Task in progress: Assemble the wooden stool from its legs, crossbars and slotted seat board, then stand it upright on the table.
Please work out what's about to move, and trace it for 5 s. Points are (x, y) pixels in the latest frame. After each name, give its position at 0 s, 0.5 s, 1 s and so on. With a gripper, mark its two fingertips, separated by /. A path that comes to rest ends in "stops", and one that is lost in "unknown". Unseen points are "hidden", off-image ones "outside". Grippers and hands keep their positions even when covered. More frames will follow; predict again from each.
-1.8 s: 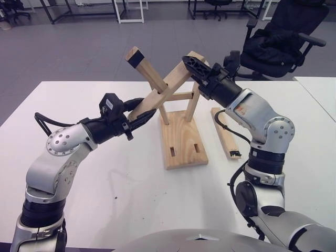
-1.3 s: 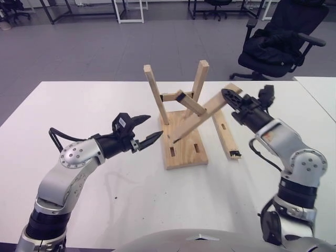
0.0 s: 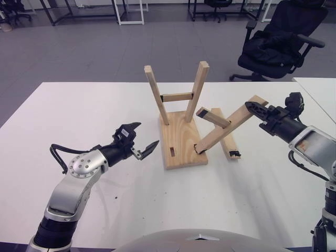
wooden stool leg: (231, 124) (234, 120) (224, 116) (219, 117) stops
short wooden crossbar: (214, 118) (214, 114) (199, 121) (194, 125) stops
wooden stool leg: (226, 133) (226, 133) (226, 133) (226, 133) (226, 133) (226, 133) (226, 132) (227, 131) (211, 94) (183, 37) (165, 31)
wooden stool leg: (197, 91) (197, 89) (193, 89) (192, 88) stops
left gripper: (141, 123)/(159, 140) (140, 125)/(159, 142) (143, 129)/(161, 145) (144, 129)/(162, 146) (144, 128)/(162, 145) (138, 120)/(157, 135) (127, 106)/(149, 118) (130, 107)/(152, 119) (133, 71)/(153, 79) (139, 12)/(155, 13) (129, 0)/(141, 0)
right gripper: (245, 103)/(254, 104) (247, 98)/(257, 100) (230, 94)/(244, 96) (221, 98)/(235, 98) (233, 70)/(248, 66) (238, 77)/(254, 72) (224, 139)/(239, 137) (225, 140)/(239, 137) (216, 110)/(230, 100) (198, 63)/(213, 42) (189, 60)/(202, 38)

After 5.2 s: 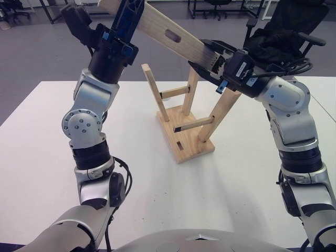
slotted wooden seat board: (185, 134) (185, 134) (185, 134) (175, 131) (172, 131) (171, 130) (172, 130) (172, 129) (171, 128) (174, 129) (174, 127)
wooden stool leg: (219, 114) (219, 114) (219, 114) (202, 118) (195, 119) (194, 118) (195, 118) stops
short wooden crossbar: (194, 124) (194, 124) (194, 124) (174, 123) (169, 121) (168, 120) (169, 120) (170, 120) (169, 120) (174, 120) (172, 118)
wooden stool leg: (162, 31) (132, 35) (134, 109) (132, 128) (132, 122) (140, 116) (145, 114) (146, 114) (144, 114) (149, 113) (148, 111)
wooden stool leg: (155, 93) (155, 93) (155, 93) (152, 88) (152, 87) (153, 86) (156, 86) (157, 85) (155, 84) (162, 85) (161, 82)
short wooden crossbar: (175, 92) (175, 92) (175, 92) (172, 91) (171, 90) (172, 90) (174, 90) (175, 89) (174, 88) (180, 89) (180, 87)
left gripper: (126, 0)/(138, 0) (102, 1)/(112, 0) (116, 90)/(127, 85) (110, 113)/(120, 108) (113, 105)/(124, 100) (124, 96)/(137, 93) (130, 94)/(144, 92) (130, 94)/(149, 94) (109, 19)/(135, 19) (138, 44)/(157, 50) (132, 36)/(151, 42)
right gripper: (188, 61)/(200, 39) (193, 60)/(217, 18) (221, 127)/(237, 114) (196, 146)/(206, 129) (191, 151)/(201, 132) (190, 152)/(199, 133) (190, 150)/(199, 131) (189, 148)/(198, 129) (231, 63)/(246, 54) (201, 68)/(220, 64) (202, 9)/(223, 7)

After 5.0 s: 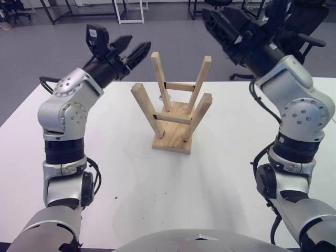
slotted wooden seat board: (174, 127) (173, 127) (170, 139) (170, 146) (175, 145) (177, 147) (178, 150) (178, 154) (173, 158) (173, 159) (178, 148)
wooden stool leg: (197, 118) (196, 118) (169, 135) (149, 143) (145, 137) (144, 128) (146, 117) (146, 109) (146, 114) (146, 116) (148, 102)
short wooden crossbar: (172, 118) (171, 118) (152, 124) (141, 123) (146, 118) (151, 116) (154, 114) (156, 115) (155, 125) (154, 129) (154, 120)
wooden stool leg: (148, 111) (146, 111) (136, 111) (133, 109) (144, 104) (151, 107) (153, 113) (155, 121) (153, 134) (151, 140) (151, 132)
wooden stool leg: (161, 82) (160, 82) (171, 91) (183, 97) (195, 100) (200, 106) (200, 113) (200, 121) (197, 137) (196, 142) (199, 135)
wooden stool leg: (199, 85) (198, 85) (204, 106) (209, 121) (212, 128) (213, 126) (212, 116) (210, 109) (204, 116) (202, 118) (208, 105)
short wooden crossbar: (180, 87) (179, 87) (186, 102) (193, 112) (200, 115) (203, 116) (203, 115) (202, 116) (198, 127) (195, 131) (200, 122)
left gripper: (132, 36)/(151, 42) (95, 27)/(116, 31) (78, 83)/(99, 83) (103, 135)/(121, 137) (117, 144)/(134, 147) (116, 143)/(133, 148) (117, 143)/(133, 150) (117, 143)/(132, 153) (112, 148)/(123, 162) (122, 150)/(131, 165) (134, 138)/(143, 150)
right gripper: (202, 9)/(223, 7) (195, 72)/(214, 62) (211, 55)/(235, 38) (213, 93)/(230, 77) (209, 144)/(222, 131) (215, 151)/(228, 137) (220, 155)/(232, 138) (224, 159)/(233, 139) (223, 167)/(228, 145) (213, 168)/(219, 149) (210, 157)/(220, 143)

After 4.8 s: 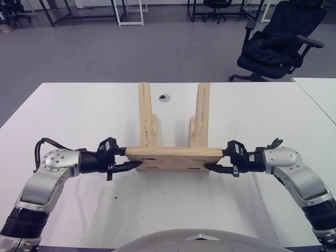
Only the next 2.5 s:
slotted wooden seat board: (174, 159) (181, 128) (179, 96) (181, 121) (180, 119) (177, 116)
wooden stool leg: (145, 116) (149, 85) (142, 80) (147, 118) (147, 124) (145, 122)
short wooden crossbar: (154, 129) (151, 108) (141, 105) (144, 137) (146, 141) (144, 139)
wooden stool leg: (151, 140) (149, 125) (137, 134) (141, 161) (146, 164) (143, 161)
wooden stool leg: (196, 141) (205, 130) (213, 141) (214, 165) (213, 161) (211, 160)
wooden stool leg: (202, 117) (215, 91) (217, 87) (211, 121) (207, 122) (205, 121)
short wooden crossbar: (195, 130) (207, 112) (213, 112) (211, 141) (210, 140) (207, 138)
left gripper: (134, 151)/(143, 163) (130, 115)/(138, 123) (114, 81)/(122, 71) (124, 108)/(130, 99) (109, 107)/(107, 94) (79, 97)/(76, 83)
right gripper: (204, 166)/(213, 152) (221, 137)/(231, 126) (238, 99)/(245, 101) (235, 115)/(240, 121) (251, 100)/(249, 113) (257, 89)/(260, 100)

